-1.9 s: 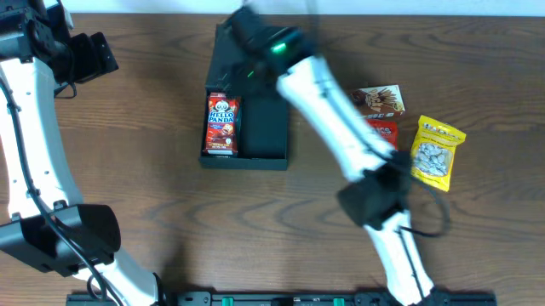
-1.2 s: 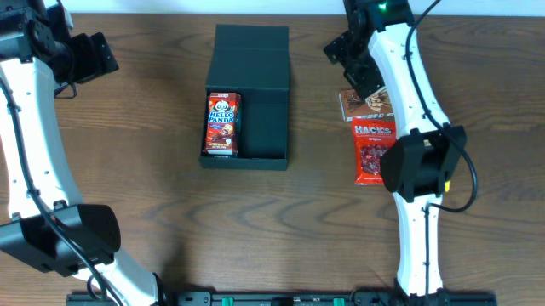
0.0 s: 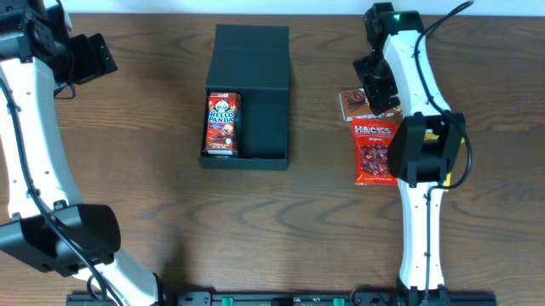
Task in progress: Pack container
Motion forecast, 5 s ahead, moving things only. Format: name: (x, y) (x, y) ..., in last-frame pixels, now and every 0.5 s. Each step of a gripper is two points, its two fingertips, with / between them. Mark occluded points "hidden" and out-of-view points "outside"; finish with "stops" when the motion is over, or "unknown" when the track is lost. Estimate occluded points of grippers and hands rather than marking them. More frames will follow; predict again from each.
brown Pocky box: (372, 103) (372, 103) (369, 100) (349, 89) (318, 70) (282, 112) (266, 128) stops
robot's right gripper: (366, 83)/(377, 114) (363, 89)/(376, 119) (362, 92)/(374, 112) (356, 80)/(373, 93) (305, 69)/(328, 71) (248, 124)/(270, 121) (250, 124)/(275, 126) (262, 123)/(298, 124) (345, 99)/(388, 104) (371, 133)/(410, 138) (377, 128)/(407, 137)

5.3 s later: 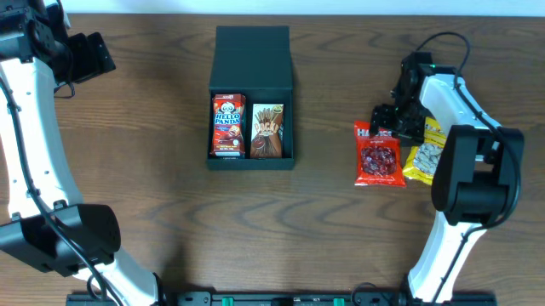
red Hacks candy bag: (378, 154) (360, 131) (343, 107) (312, 98) (275, 107) (267, 114) (268, 123) (268, 128) stops
robot's right gripper: (372, 136)/(400, 144) (383, 139)/(384, 139) (361, 108)/(361, 108) (292, 72)/(292, 72) (283, 85)/(283, 85) (275, 92)/(275, 92) (263, 73)/(289, 105) (282, 104)/(282, 104) (283, 140)/(283, 140) (285, 144)/(285, 144) (364, 73)/(364, 73)

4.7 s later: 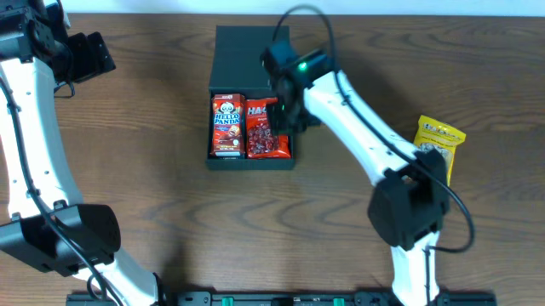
yellow candy bag: (433, 153) (433, 153) (433, 153) (432, 152) (427, 148) (421, 123) (331, 88) (275, 107) (265, 117) (266, 125) (265, 123)
robot's right gripper: (286, 126)/(286, 126) (422, 86)/(422, 86) (464, 154)/(474, 166) (453, 141)/(468, 165) (435, 137)/(436, 139) (429, 110)/(429, 111) (323, 67)/(324, 68) (267, 88)/(267, 88) (266, 108)/(267, 109) (251, 82)/(279, 107) (275, 71)/(287, 78)

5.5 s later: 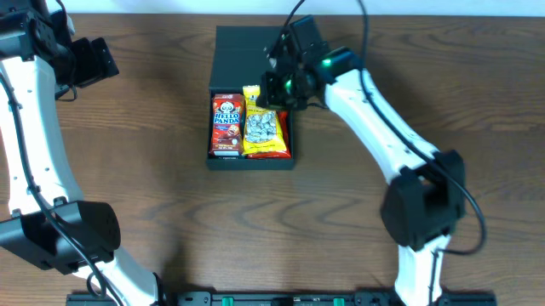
robot's left gripper: (69, 87)/(113, 69) (69, 87)/(113, 69) (69, 86)/(113, 69) (69, 86)/(113, 69) (69, 86)/(113, 69) (69, 86)/(113, 69) (68, 86)/(112, 69) (70, 83)/(114, 66) (162, 63)/(162, 63) (200, 78)/(201, 77) (203, 67)/(203, 67)
robot's right gripper: (257, 106)/(257, 106) (259, 127)/(259, 127) (275, 107)/(275, 107) (280, 129)/(280, 129) (285, 123)/(285, 123) (285, 98)/(285, 98) (284, 109)/(284, 109) (289, 83)/(289, 83) (323, 62)/(323, 62) (311, 76)/(311, 76) (314, 73)/(314, 73)

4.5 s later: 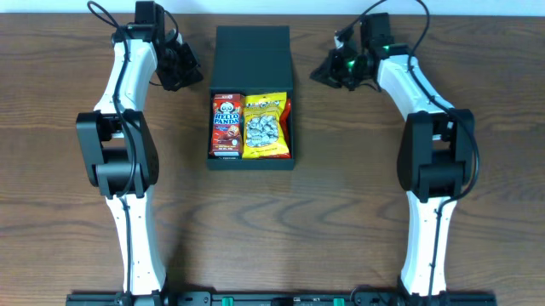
dark box with hinged lid: (251, 98) (251, 98) (251, 98) (251, 98) (251, 89) (251, 85) (251, 85) (251, 90) (248, 122) (248, 139) (249, 137)
robot's left gripper: (201, 77)/(201, 76) (204, 67)/(204, 67) (207, 70)/(207, 69) (209, 68)/(210, 67) (211, 64)/(212, 63) (214, 60)/(214, 59) (217, 54)/(217, 54) (221, 53)/(221, 53) (223, 69)/(224, 69) (219, 71)/(219, 71) (179, 44)/(180, 44)
robot's right gripper: (313, 75)/(313, 75) (314, 73)/(314, 73) (299, 72)/(299, 72) (288, 77)/(288, 77) (281, 69)/(281, 69) (280, 67)/(280, 67) (279, 66)/(279, 66) (280, 57)/(280, 57) (264, 63)/(264, 63) (278, 56)/(278, 56) (319, 37)/(319, 37)

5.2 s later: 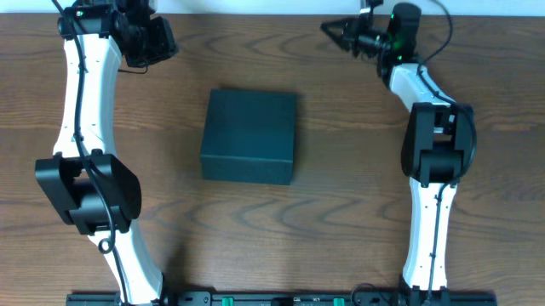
robot's left gripper: (177, 50)/(177, 49) (181, 55)/(181, 54) (209, 73)/(210, 73) (162, 62)/(163, 63) (219, 109)/(219, 110) (243, 130)/(244, 130) (247, 135)/(247, 135) stops
robot's right gripper: (324, 22)/(324, 22) outside (358, 6)/(358, 6) (401, 41)/(401, 41) (329, 143)/(329, 143) (282, 180)/(282, 180) (272, 183)/(272, 183) (260, 178)/(260, 178) (261, 171)/(261, 171) (241, 171)/(241, 171) (233, 178)/(233, 178)

